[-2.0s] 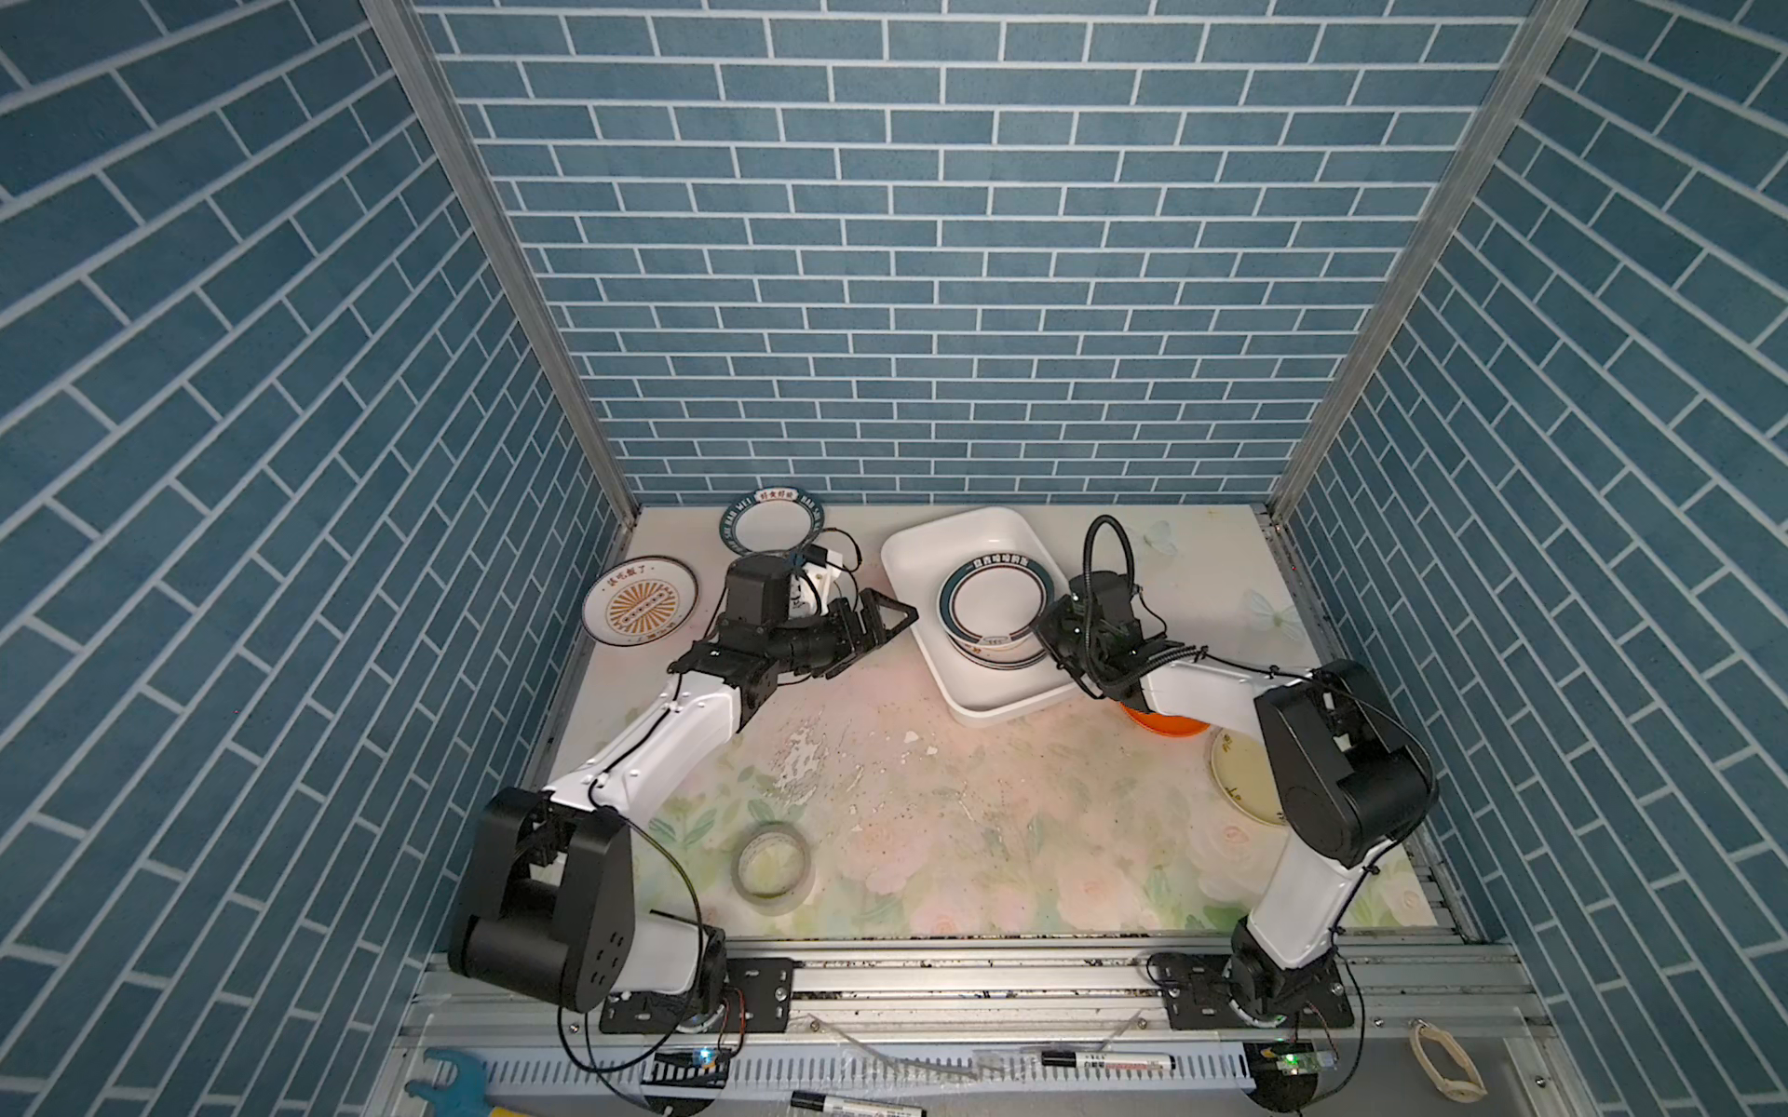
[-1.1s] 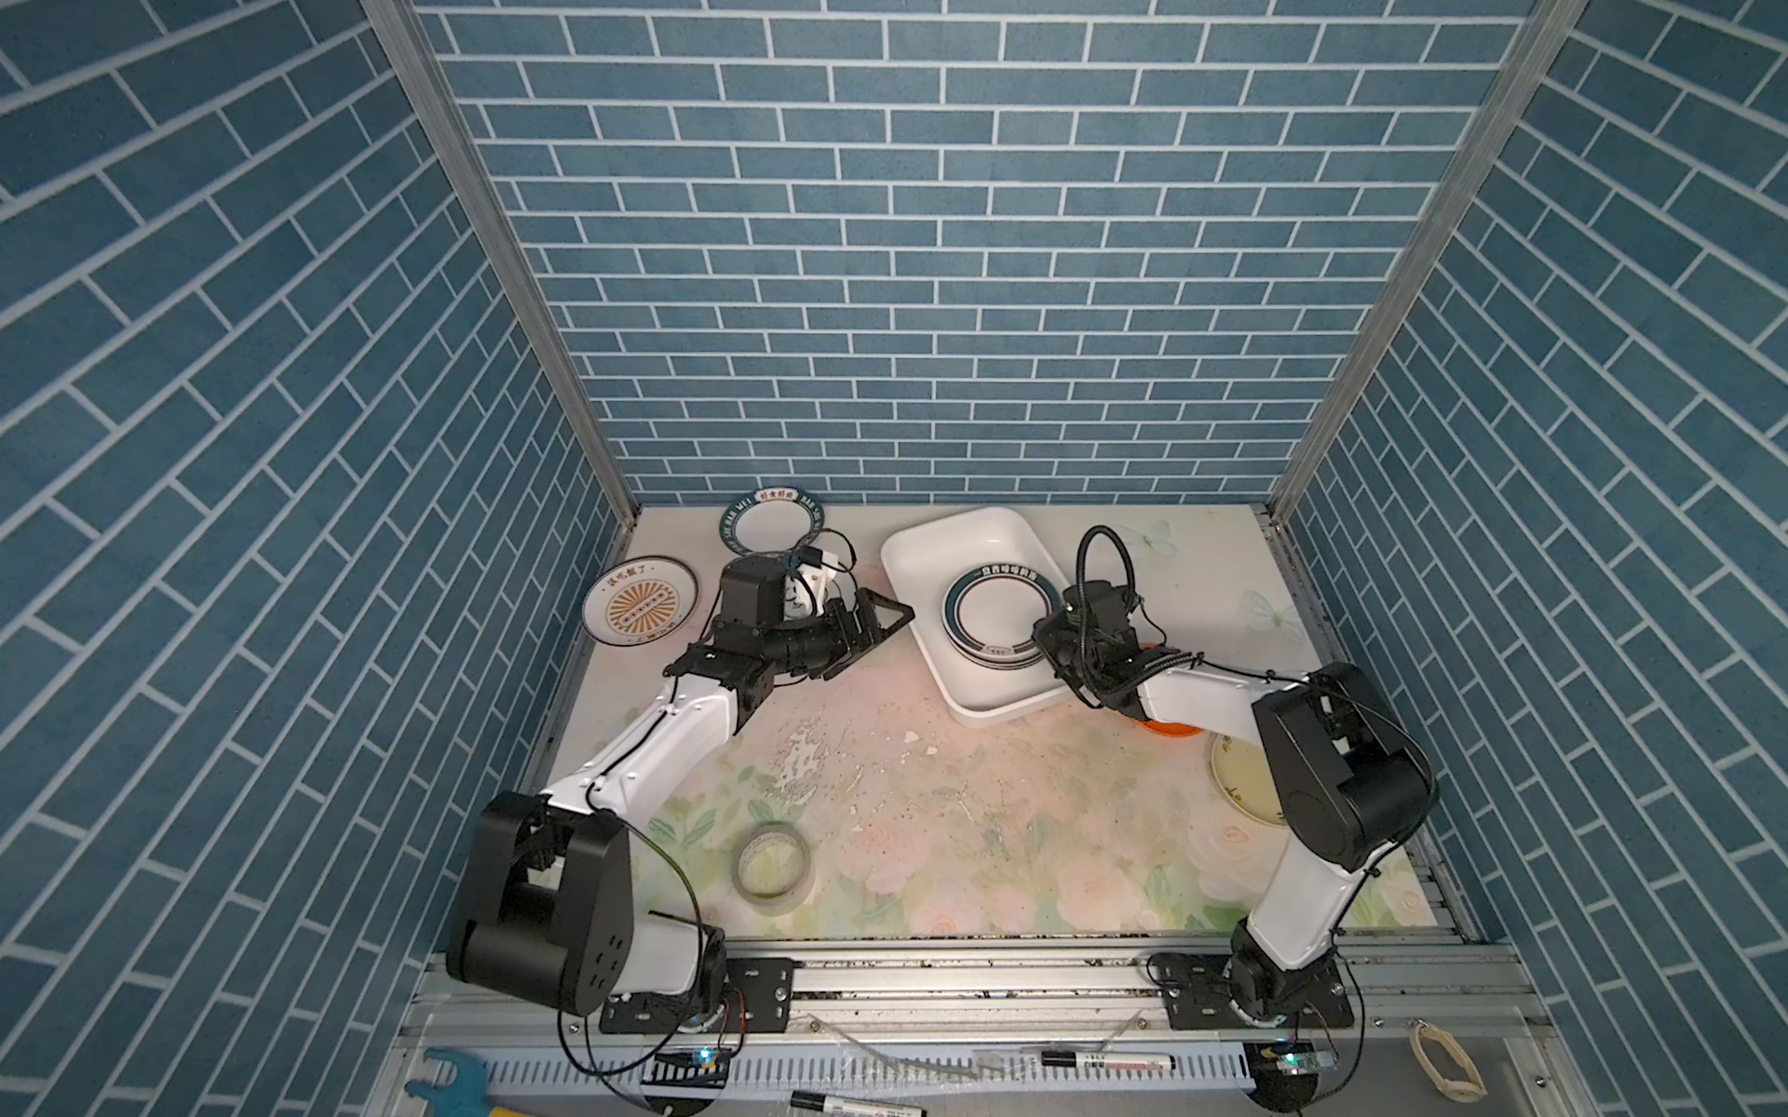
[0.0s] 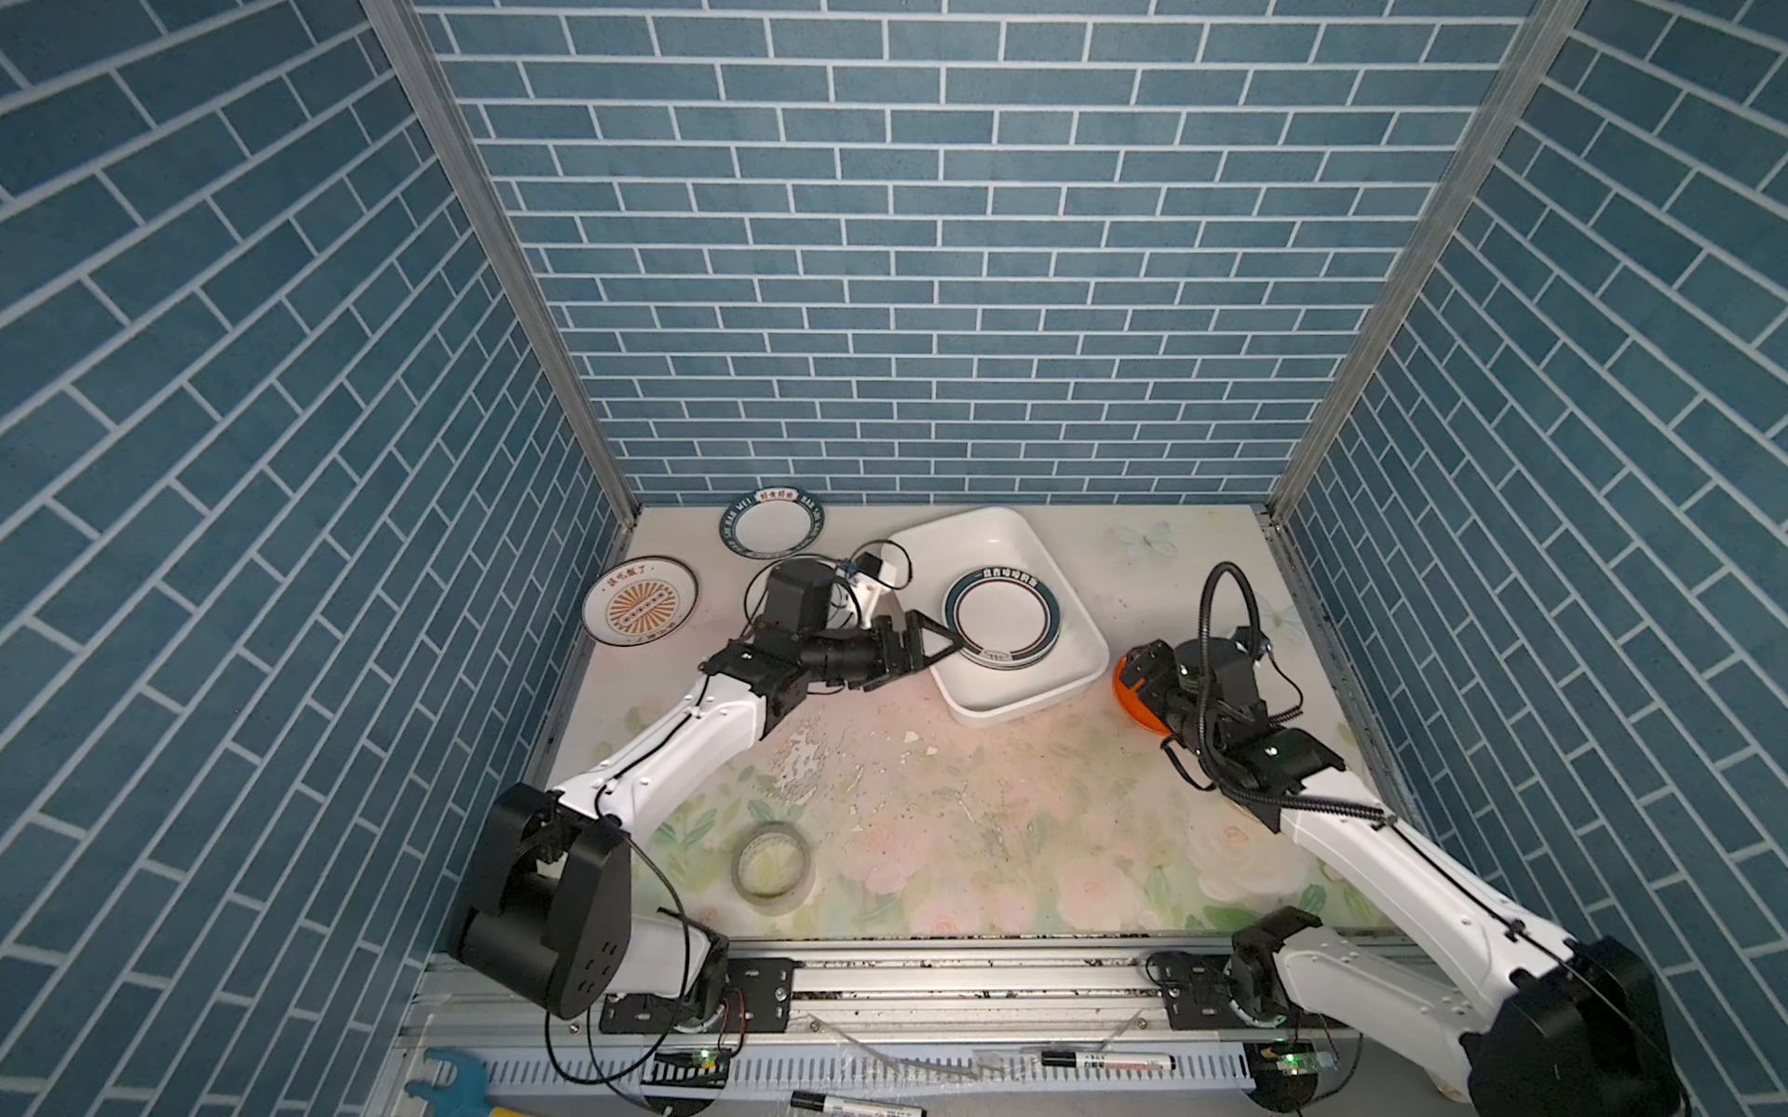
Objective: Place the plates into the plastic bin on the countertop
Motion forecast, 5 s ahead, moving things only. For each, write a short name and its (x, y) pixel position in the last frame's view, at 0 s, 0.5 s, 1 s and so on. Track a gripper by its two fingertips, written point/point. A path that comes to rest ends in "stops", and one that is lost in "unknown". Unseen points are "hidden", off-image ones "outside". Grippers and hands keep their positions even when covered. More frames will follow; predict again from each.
white plate with thin dark rim: (802, 598) (802, 598) (802, 598) (802, 598) (802, 598) (802, 598) (802, 598) (804, 600) (807, 588) (816, 572) (896, 599)
robot's left gripper: (923, 660)/(963, 643) (1005, 739)/(1046, 744) (968, 713)/(1015, 715) (821, 638)/(866, 609) (732, 654)/(763, 608) (739, 657)/(760, 614) (754, 632)/(772, 599) (766, 625)/(767, 623) (761, 619)/(762, 616) (767, 600)/(769, 597) (839, 618)/(842, 616)
robot's right gripper: (1131, 652)/(1178, 699) (1170, 732)/(1205, 786) (1151, 691)/(1187, 741) (1040, 632)/(1089, 655) (982, 647)/(1032, 657) (972, 658)/(1024, 661) (994, 663)/(1051, 668) (1032, 668)/(1093, 676) (1080, 642)/(1153, 649) (1145, 614)/(1227, 620) (1128, 662)/(1203, 665)

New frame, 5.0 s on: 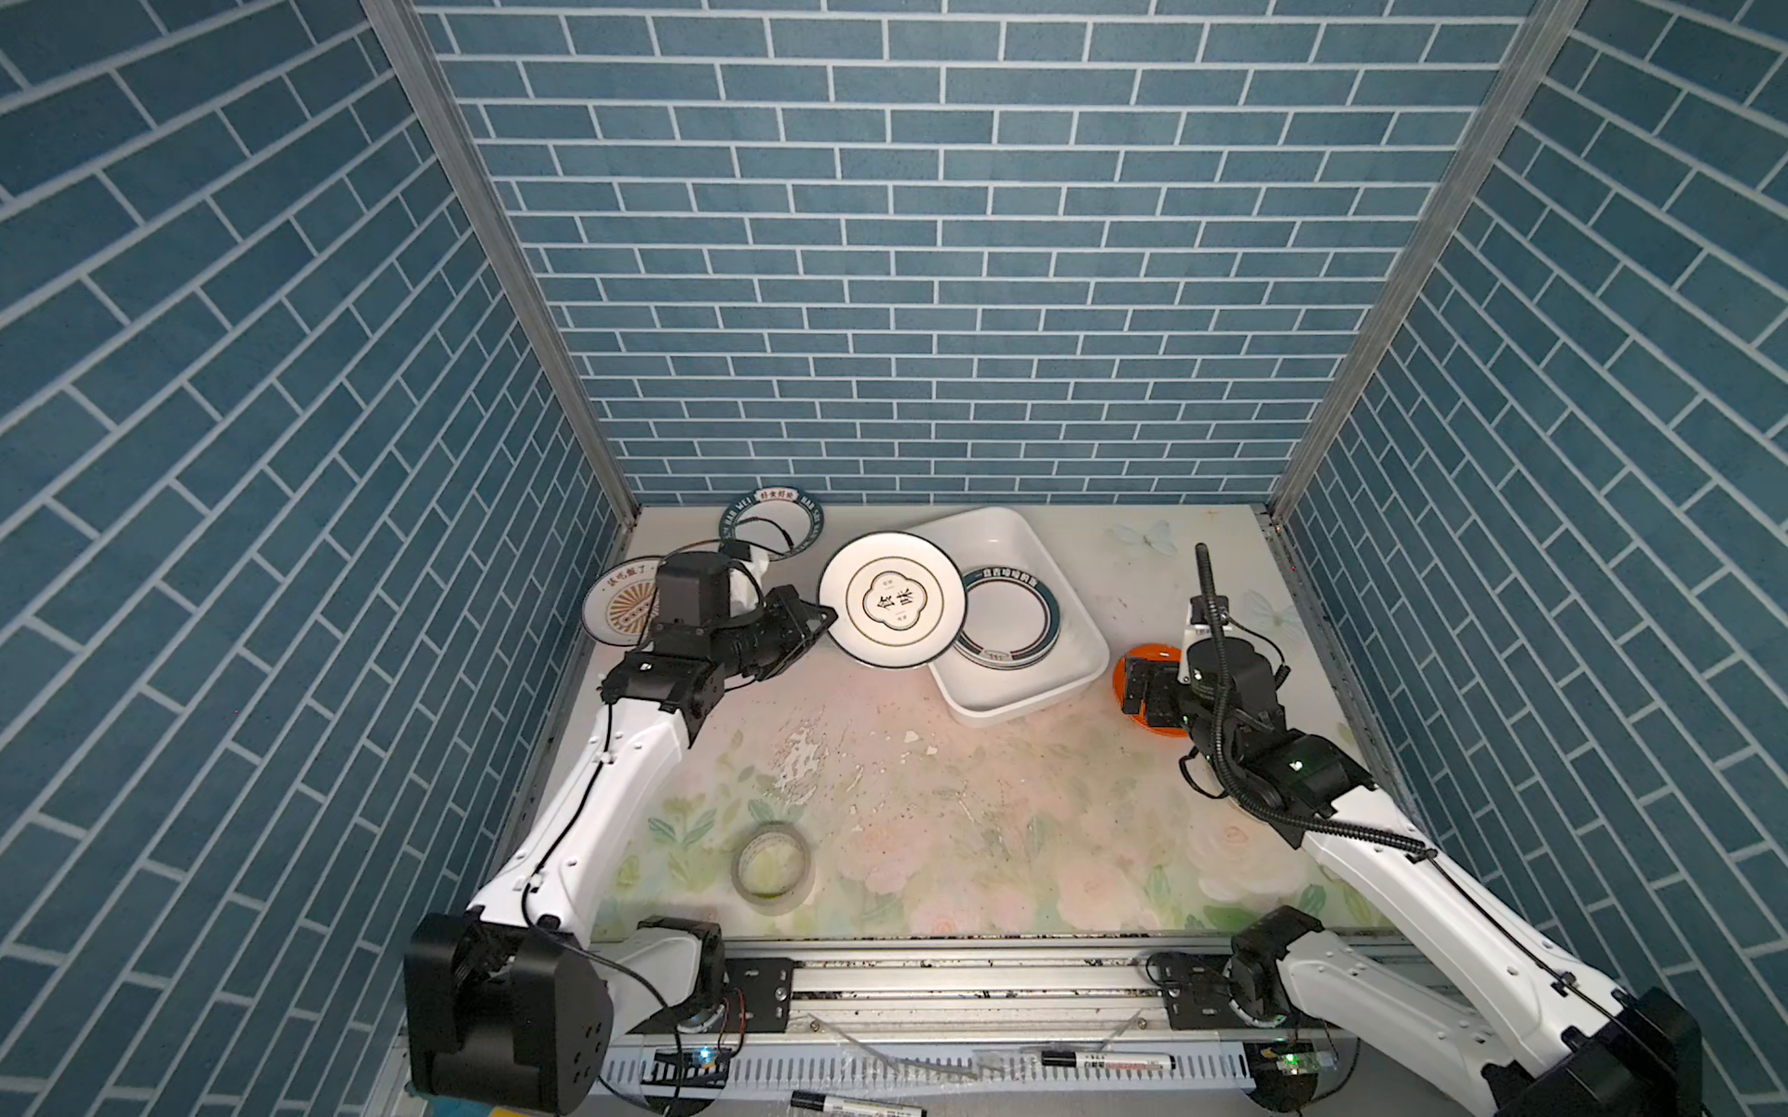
white plate with thin dark rim: (891, 598) (958, 617) (989, 606) (1000, 601) stops
robot's left gripper: (834, 616)/(836, 614) (902, 622)/(905, 620) (942, 606)/(944, 604) (951, 605)/(954, 603) (953, 604)/(959, 600) (948, 609)/(976, 589) (952, 607)/(993, 588) (939, 620)/(988, 602) (862, 584)/(919, 561) (706, 642)/(753, 591) (645, 688)/(662, 626)
robot's right gripper: (1128, 660)/(1204, 663) (1127, 658)/(1200, 661) (1114, 660)/(1183, 660) (1107, 677)/(1174, 674) (1103, 676)/(1169, 672) (1101, 678)/(1168, 675) (1100, 680)/(1165, 677) (1099, 681)/(1165, 677) (1086, 682)/(1150, 675) (1017, 644)/(1073, 629) (922, 653)/(966, 634)

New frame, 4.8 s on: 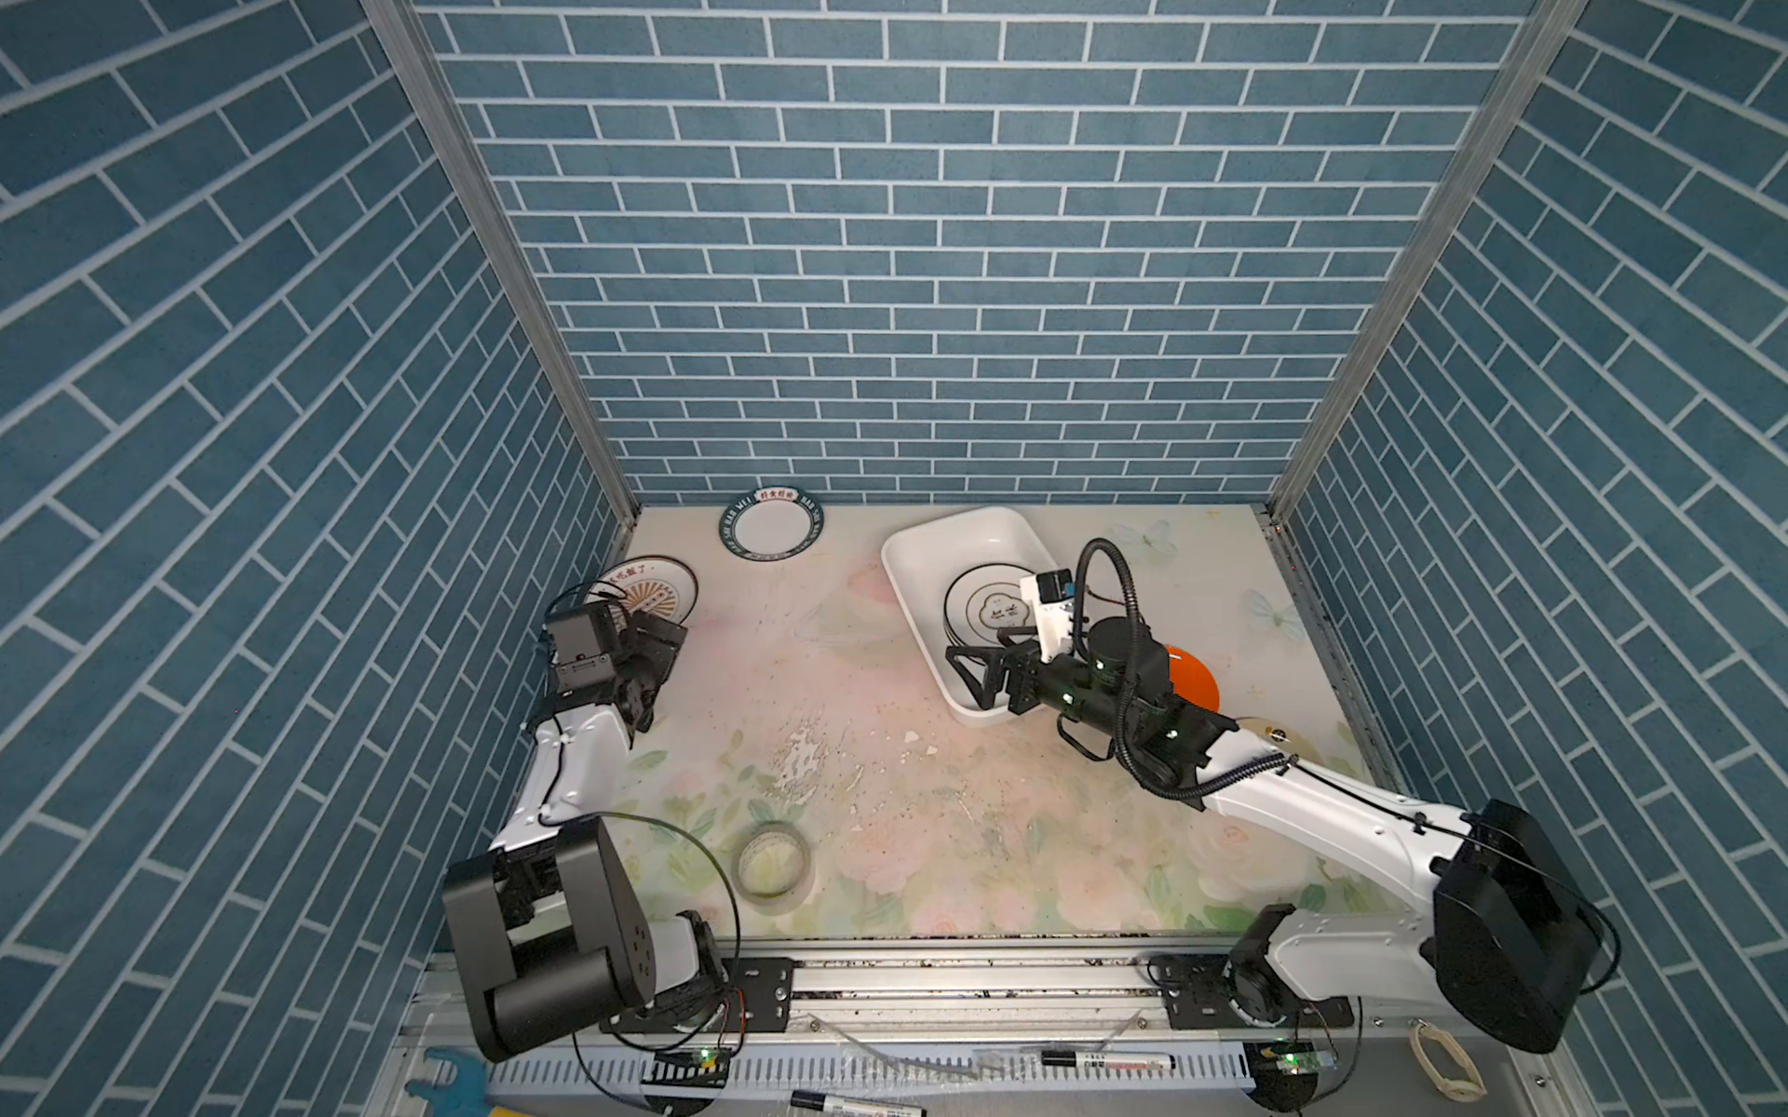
plate with orange sunburst pattern: (640, 600) (640, 600) (640, 600) (640, 598) (645, 599) (671, 610) (755, 587) (840, 564) (924, 559) (988, 582) (1001, 593)
robot's left gripper: (650, 690)/(675, 626) (655, 693)/(665, 635) (650, 669)/(651, 618) (649, 644)/(647, 618) (652, 638)/(651, 635) (661, 656)/(660, 652) (677, 634)/(677, 631) (781, 596)/(783, 593) (889, 587)/(891, 584) (951, 604)/(954, 602) (968, 610)/(971, 607)
robot's right gripper: (948, 653)/(995, 635) (889, 654)/(928, 634) (865, 654)/(898, 638) (873, 645)/(906, 632) (879, 637)/(914, 626) (932, 631)/(978, 625) (1074, 652)/(1140, 657) (1135, 696)/(1206, 708) stops

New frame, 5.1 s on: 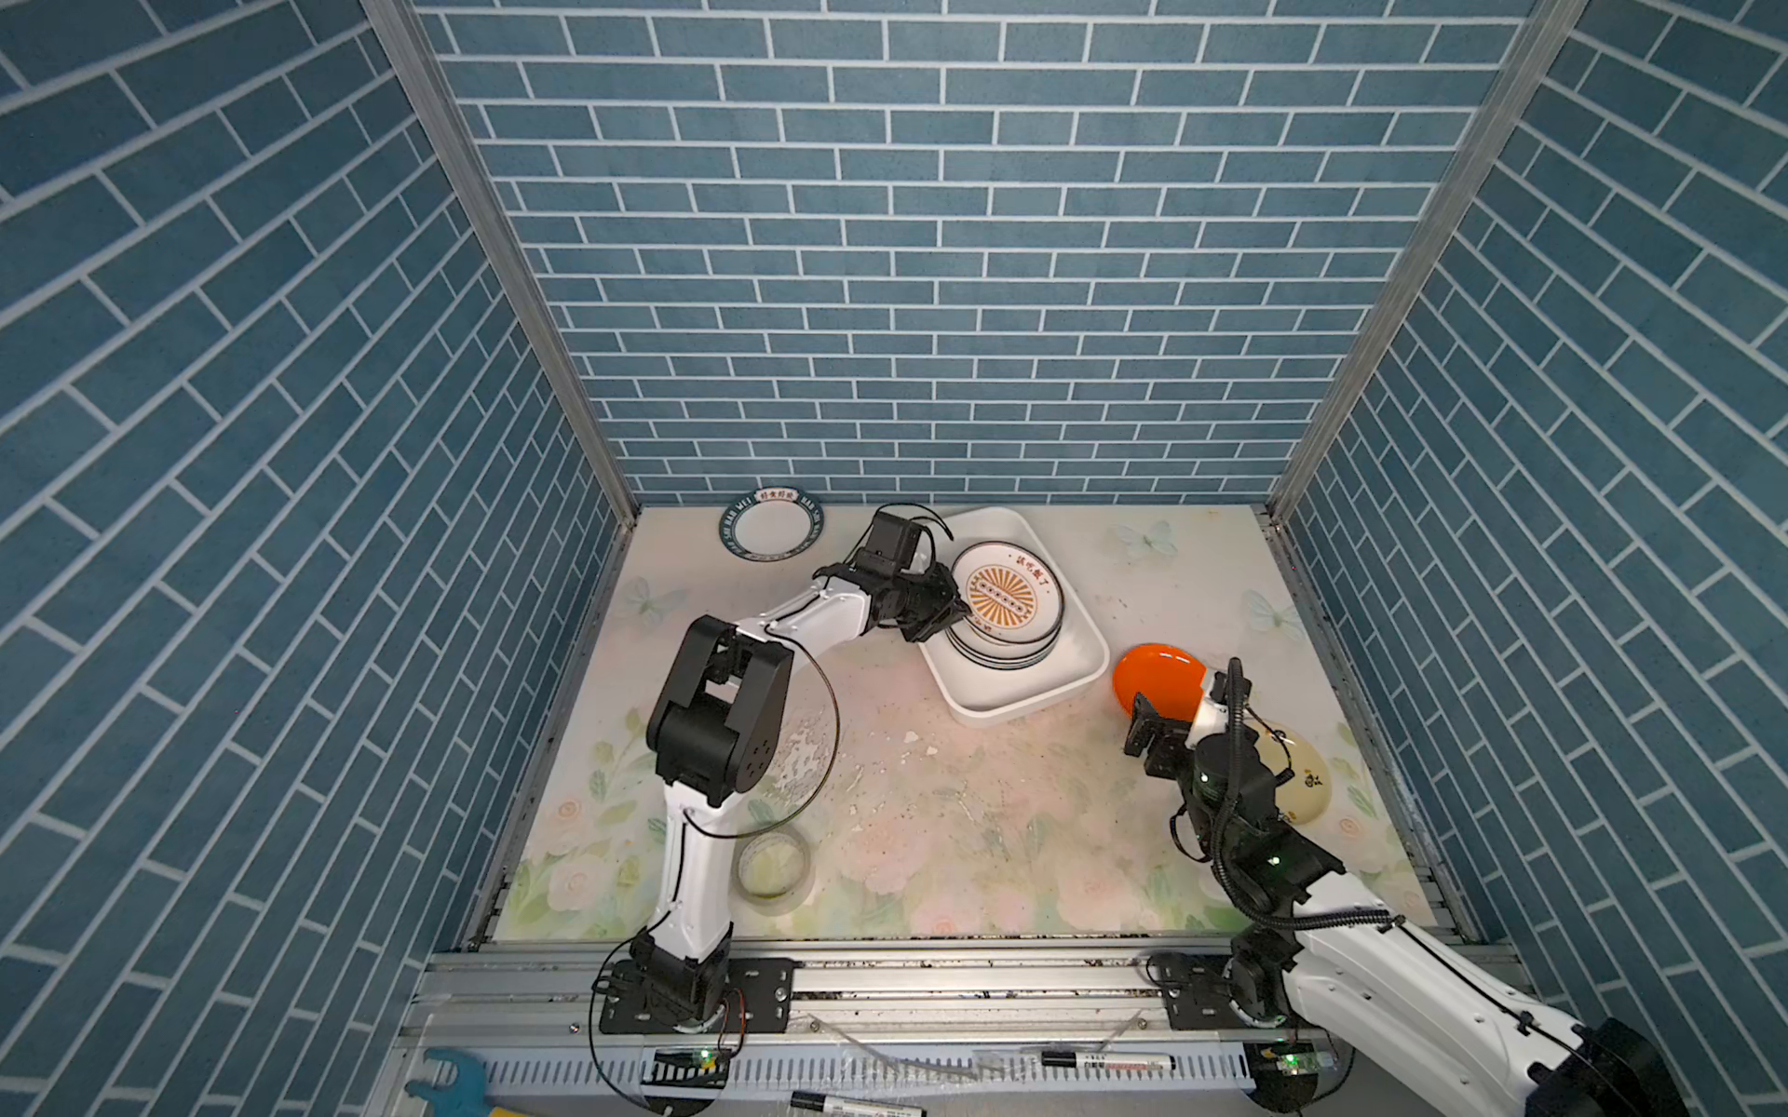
robot's left gripper: (968, 612)/(971, 609) (965, 621)/(969, 616) (959, 631)/(977, 616) (949, 632)/(986, 607) (943, 626)/(988, 600) (855, 572)/(907, 537) (751, 593)/(790, 545) (734, 614)/(758, 564) (744, 576)/(756, 538) (751, 561)/(754, 546) (753, 563)/(753, 560)
robot's right gripper: (1139, 697)/(1210, 710) (1138, 698)/(1209, 710) (1137, 699)/(1208, 711) (1138, 698)/(1209, 711) (1136, 698)/(1207, 710) (1104, 699)/(1170, 698) (1002, 656)/(1053, 646) (920, 644)/(960, 626) (898, 647)/(936, 626) stops

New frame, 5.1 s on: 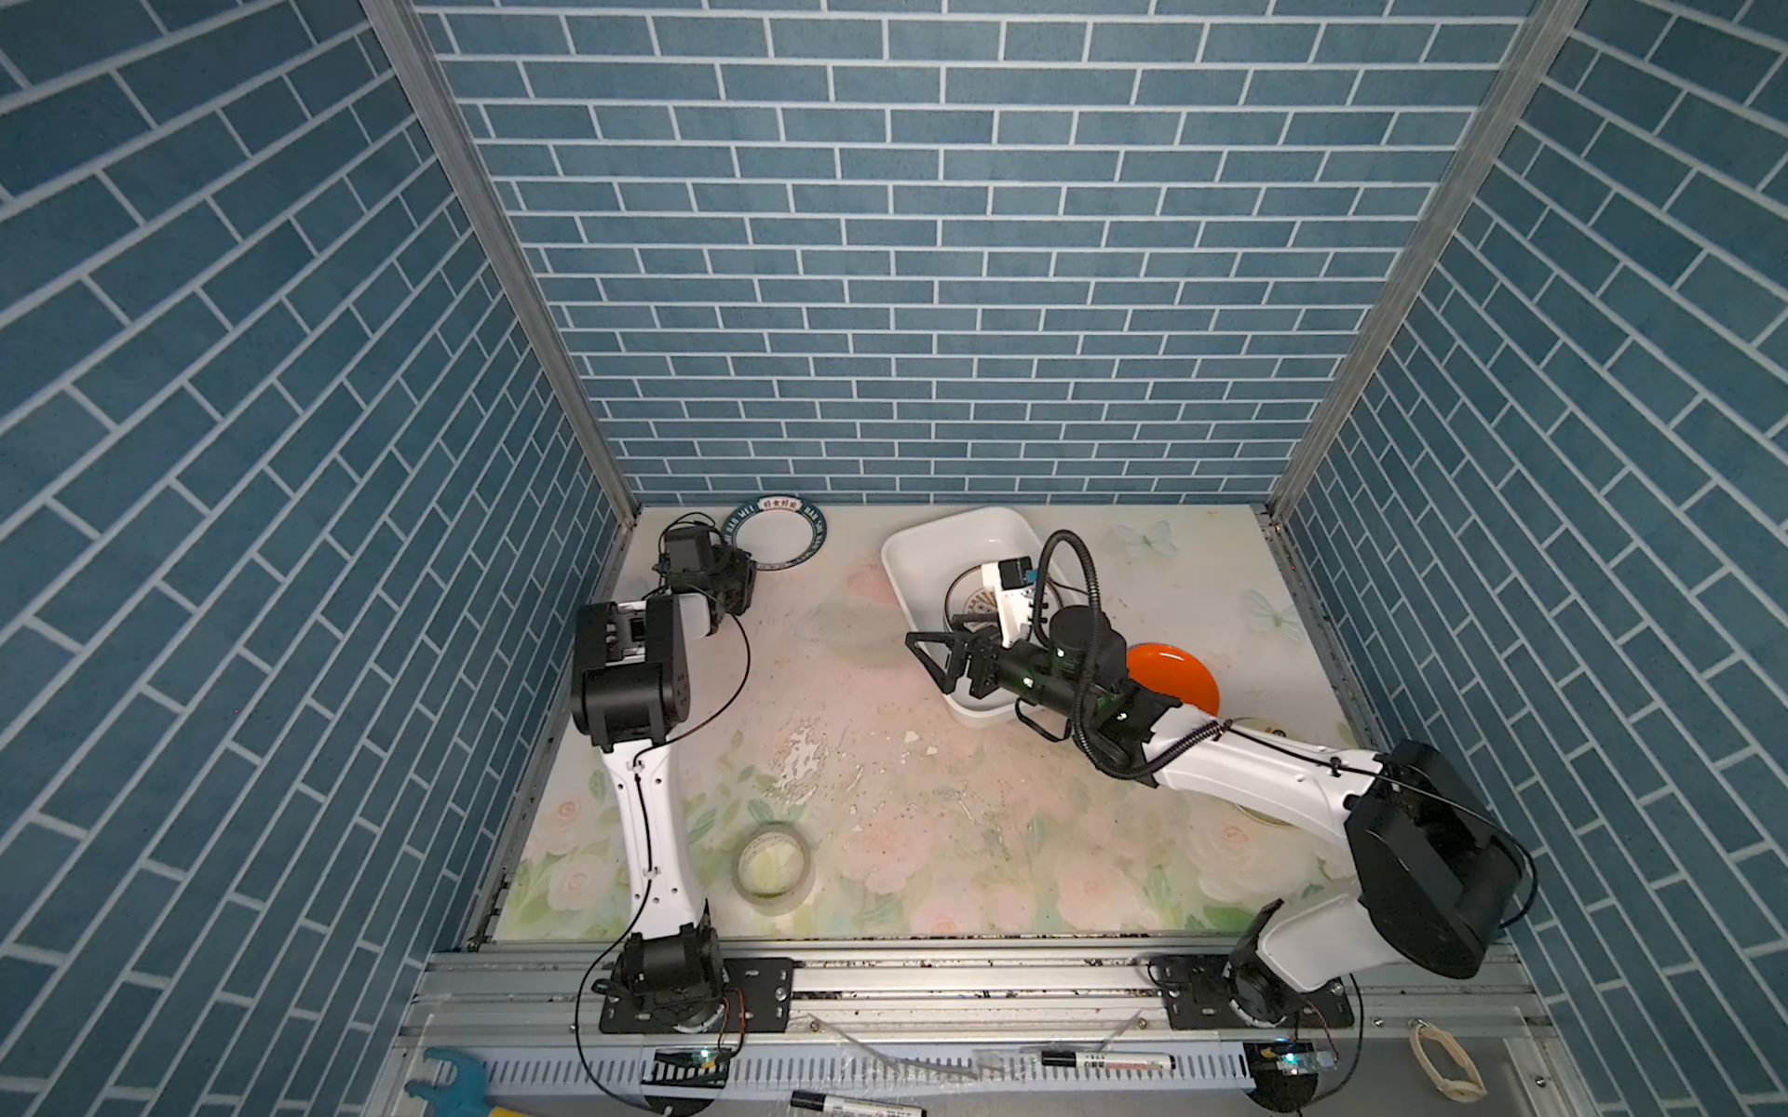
green-rimmed plate with red lettering: (774, 533) (774, 545) (856, 554) (951, 579) (1003, 597) stops
robot's left gripper: (752, 566)/(753, 563) (750, 576)/(750, 572) (835, 578)/(836, 575) (921, 596)/(924, 594) (962, 609)/(965, 607) (964, 614)/(966, 612) (955, 623)/(975, 607) (947, 609)/(985, 586) (912, 589)/(974, 573) (861, 587)/(929, 600) (882, 612)/(943, 629)
robot's right gripper: (908, 638)/(950, 621) (971, 650)/(1020, 637) (1081, 677)/(1144, 676) (1154, 705)/(1231, 715) (1225, 721)/(1307, 740) (1227, 728)/(1311, 746) (1227, 728)/(1311, 747) (1227, 728)/(1311, 747) (1203, 718)/(1287, 734) (1142, 677)/(1219, 696) (1147, 669)/(1215, 700)

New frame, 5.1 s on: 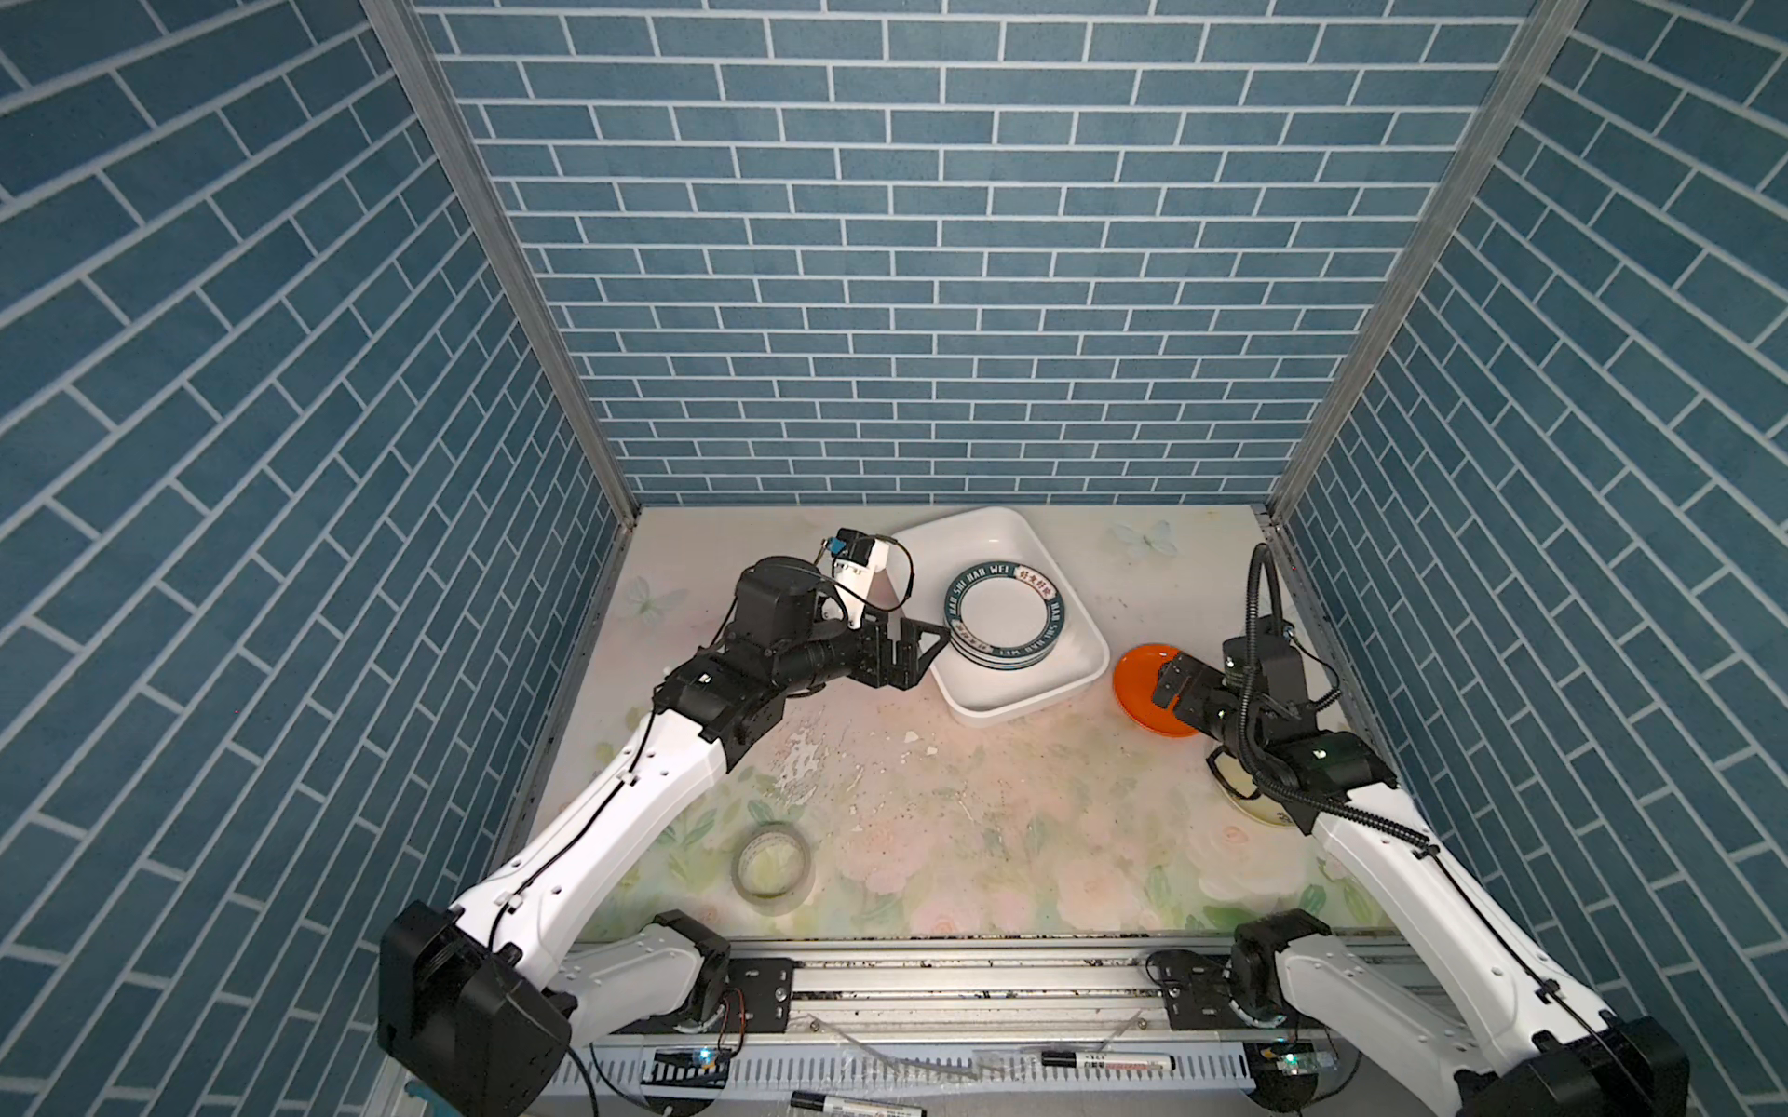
robot's left gripper: (892, 617)/(950, 636) (980, 677)/(1025, 693) (1048, 768)/(1087, 793) (1047, 766)/(1087, 791) (1041, 756)/(1083, 785) (1036, 746)/(1079, 778) (1024, 741)/(1070, 771) (1011, 724)/(1058, 753) (1004, 717)/(1051, 740) (995, 700)/(1041, 714) (982, 690)/(1029, 698)
robot's right gripper: (1163, 669)/(1229, 704) (1246, 698)/(1303, 755) (1313, 760)/(1352, 836) (1302, 785)/(1322, 855) (1298, 784)/(1307, 841) (1294, 808)/(1295, 817) (1326, 786)/(1326, 788) (1306, 783)/(1317, 829) (1299, 787)/(1314, 850) (1301, 766)/(1310, 821) (1282, 765)/(1290, 804)

